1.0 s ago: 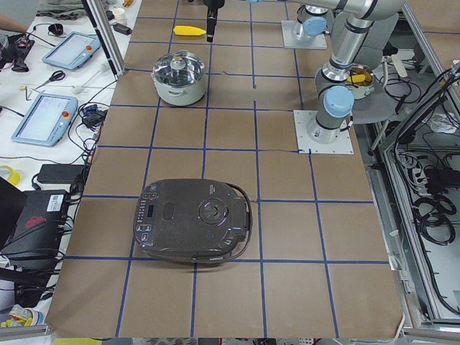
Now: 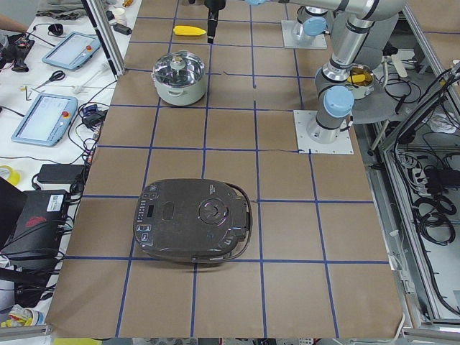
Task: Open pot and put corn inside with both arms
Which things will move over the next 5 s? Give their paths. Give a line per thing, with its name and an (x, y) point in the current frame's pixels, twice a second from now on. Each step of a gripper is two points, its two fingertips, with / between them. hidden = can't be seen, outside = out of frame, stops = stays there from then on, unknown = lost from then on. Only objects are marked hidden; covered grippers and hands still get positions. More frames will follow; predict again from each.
glass pot lid: (178, 68) (178, 68) (178, 68) (178, 68) (178, 68) (178, 68) (178, 68) (178, 68) (179, 68) (180, 67) (181, 81)
right gripper: (211, 43)/(211, 37) (211, 43)/(211, 37) (211, 44)/(212, 38) (211, 44)/(212, 39) (201, 48)/(201, 42) (192, 54)/(192, 48) (186, 62)/(186, 55) (181, 68)/(181, 61) (180, 67)/(180, 61) (180, 66)/(180, 60) (181, 80)/(181, 74)

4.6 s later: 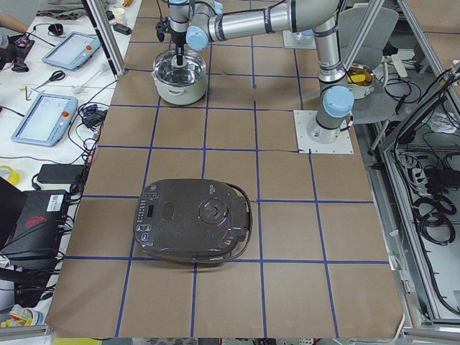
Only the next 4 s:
glass pot lid: (180, 67) (182, 87) (184, 107) (187, 126) (194, 140) (200, 152) stops
yellow corn cob: hidden hidden hidden (174, 27) (176, 43) (178, 58) (178, 67) (178, 75) (178, 75)
left gripper: (185, 34)/(185, 29) (180, 34)/(181, 29) (175, 35)/(176, 29) (171, 38)/(172, 32) (174, 52)/(174, 47) (176, 62)/(176, 57) (177, 55)/(177, 49) (177, 48)/(178, 41) outside
right gripper: (180, 65)/(180, 60) (181, 86)/(181, 80) (182, 106)/(182, 100) (185, 125)/(185, 119) (192, 139)/(192, 133) (197, 150)/(197, 143) (193, 143)/(194, 136) (190, 137)/(191, 128) (196, 99)/(196, 91)

